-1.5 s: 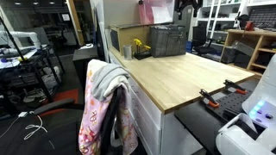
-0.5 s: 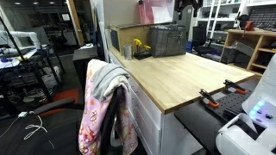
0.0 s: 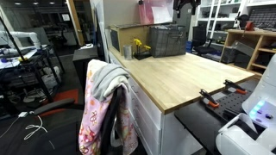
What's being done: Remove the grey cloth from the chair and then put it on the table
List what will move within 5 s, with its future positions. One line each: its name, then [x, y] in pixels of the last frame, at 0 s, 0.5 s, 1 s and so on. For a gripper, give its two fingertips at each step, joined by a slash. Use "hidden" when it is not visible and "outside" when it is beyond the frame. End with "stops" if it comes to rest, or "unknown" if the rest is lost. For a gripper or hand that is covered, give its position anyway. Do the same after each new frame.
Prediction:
gripper: [192, 15]/[179, 18] [178, 12]/[165, 14] [158, 13]/[146, 15] [140, 17]/[128, 19] [129, 24]/[118, 27] [121, 36]/[109, 40] [119, 48]/[105, 52] [115, 56]/[100, 59] [114, 56]/[98, 59] [110, 64]/[95, 66] [113, 69]/[99, 72]

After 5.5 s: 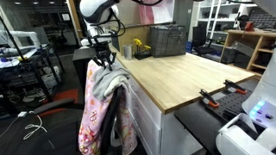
grey cloth: [109, 79] [108, 75] [110, 70] [107, 69] [106, 77] [108, 84] [109, 85] [109, 85] [109, 85] [109, 84] [111, 79]
cream white cloth: [119, 86] [117, 83] [118, 80] [119, 79] [120, 83] [121, 86] stops
gripper: [112, 71]/[107, 72] [109, 65]/[108, 65] [117, 57]/[116, 58] [115, 54]/[114, 54] [104, 49]/[101, 49] [101, 48]/[101, 48] [108, 58]/[99, 58] [119, 66]/[104, 68] [117, 69]/[109, 70] [111, 69]/[110, 69] [113, 59]/[112, 59]

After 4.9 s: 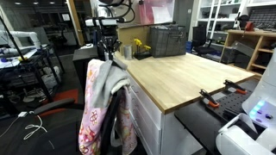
grey cloth: [110, 80] [120, 72] [138, 69] [154, 72] [166, 75] [176, 77] [174, 73] [174, 77] [174, 81] stops
cream white cloth: [121, 86] [121, 85] [126, 91] [135, 139] [138, 150] stops
gripper: [111, 60]/[111, 60] [129, 53]/[128, 53] [146, 54]/[146, 54] [160, 56]/[160, 56] [173, 59]/[172, 59] [181, 57]/[180, 57] [177, 51]/[177, 51] [177, 50]/[175, 50] [163, 57]/[153, 55] [160, 62]/[146, 60] [160, 63]/[147, 62]

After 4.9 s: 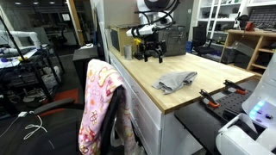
gripper: [160, 63]/[146, 61] [165, 65]/[156, 63] [169, 75]/[164, 72] [167, 77]/[166, 76] [170, 78]/[170, 78] [168, 76]/[168, 76] [172, 71]/[172, 71] [174, 68]/[174, 67] [174, 67]/[174, 67] [166, 71]/[165, 68] [163, 64]/[159, 61]

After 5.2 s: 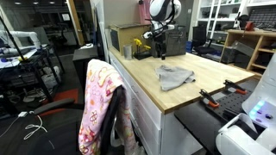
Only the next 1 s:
gripper: [163, 60]/[159, 58] [165, 53]/[158, 52] [166, 45]/[157, 47]

